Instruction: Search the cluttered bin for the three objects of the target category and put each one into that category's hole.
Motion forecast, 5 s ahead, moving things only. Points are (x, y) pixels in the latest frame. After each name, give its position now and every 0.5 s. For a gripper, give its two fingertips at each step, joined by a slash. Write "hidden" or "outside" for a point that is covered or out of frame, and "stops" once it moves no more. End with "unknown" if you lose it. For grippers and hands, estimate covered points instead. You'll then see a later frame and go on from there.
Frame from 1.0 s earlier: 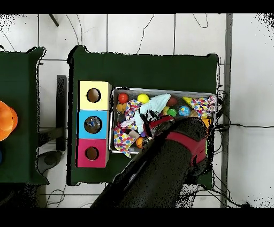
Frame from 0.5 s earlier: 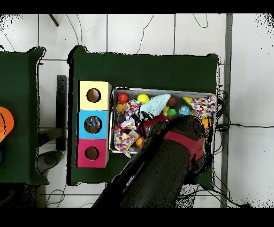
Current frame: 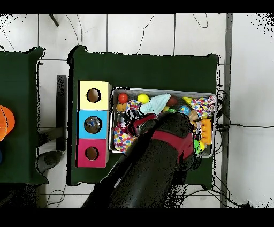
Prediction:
gripper: (127, 113)/(132, 110) (117, 112)/(122, 110) (108, 105)/(113, 103) (109, 100)/(114, 98) (111, 100)/(116, 98) (107, 100)/(112, 99) (103, 101)/(108, 99) (99, 105)/(104, 104) (97, 112)/(101, 111) (96, 114)/(101, 113) (92, 115)/(97, 114)

